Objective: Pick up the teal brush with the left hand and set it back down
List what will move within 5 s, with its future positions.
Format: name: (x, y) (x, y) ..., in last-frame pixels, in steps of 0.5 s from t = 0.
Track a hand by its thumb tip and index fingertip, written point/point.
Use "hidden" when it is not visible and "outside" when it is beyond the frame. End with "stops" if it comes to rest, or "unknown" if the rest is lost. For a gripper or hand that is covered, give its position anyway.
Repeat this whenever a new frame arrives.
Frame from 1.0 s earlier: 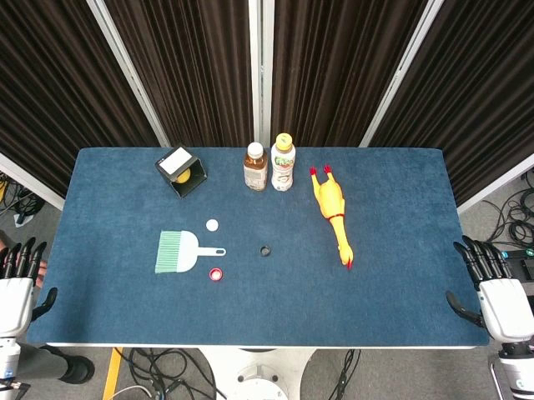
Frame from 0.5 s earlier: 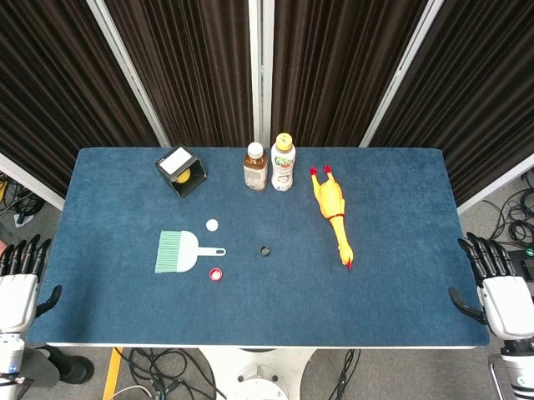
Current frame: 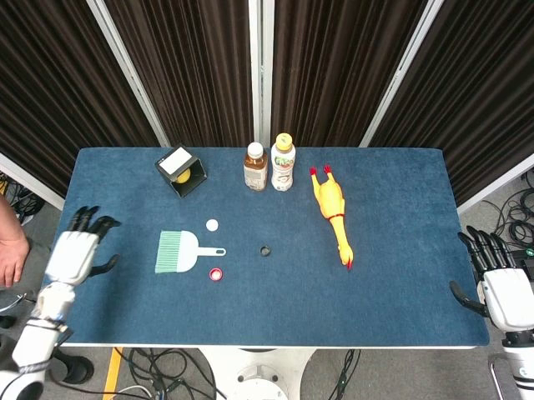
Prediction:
teal brush: (184, 252) (184, 252) (184, 252) (184, 252) (183, 252) (183, 253) (180, 242) (194, 233) (209, 230) (242, 240) (261, 249)
left robot hand: (116, 256)/(119, 223) (176, 251)/(184, 223) (203, 248)/(210, 233) (208, 250)/(216, 236) (210, 253)/(217, 239) (210, 255)/(219, 243) (205, 244)/(214, 230) (207, 235)/(217, 219) (221, 232)/(232, 214) (256, 243)/(266, 226) (276, 252)/(286, 236)
right robot hand: (451, 283)/(459, 233) (461, 280)/(469, 231) (465, 280)/(474, 231) (468, 281)/(477, 231) (469, 282)/(479, 231) (471, 282)/(482, 232) stops
human hand: (0, 273)/(1, 284) (0, 276)/(11, 291) (3, 278)/(14, 294) (4, 278)/(14, 295) (4, 280)/(15, 296) stops

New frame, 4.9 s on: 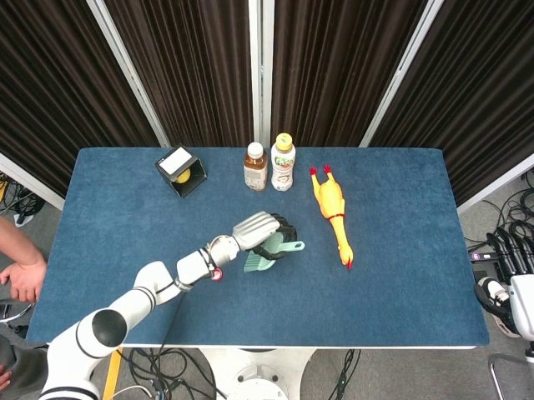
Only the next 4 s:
teal brush: (268, 251) (232, 242) (199, 263) (224, 273) (251, 262) (273, 250) (247, 238) (190, 250) (195, 258)
red bottle cap: (215, 274) (215, 274) (215, 274) hidden hidden hidden (259, 255) stops
left robot hand: (284, 254)/(294, 239) (245, 243)/(253, 226) (209, 265)/(214, 244) (234, 274)/(239, 254) (261, 264)/(266, 243) (284, 251)/(290, 231) (260, 241)/(268, 220) (205, 254)/(219, 230) (199, 250)/(210, 208)
right robot hand: (476, 286)/(487, 235) (462, 279)/(470, 228) (454, 276)/(458, 226) (459, 277)/(464, 227) (461, 278)/(467, 227) (463, 277)/(470, 226) (460, 276)/(467, 226) (458, 279)/(464, 229) (466, 282)/(472, 231)

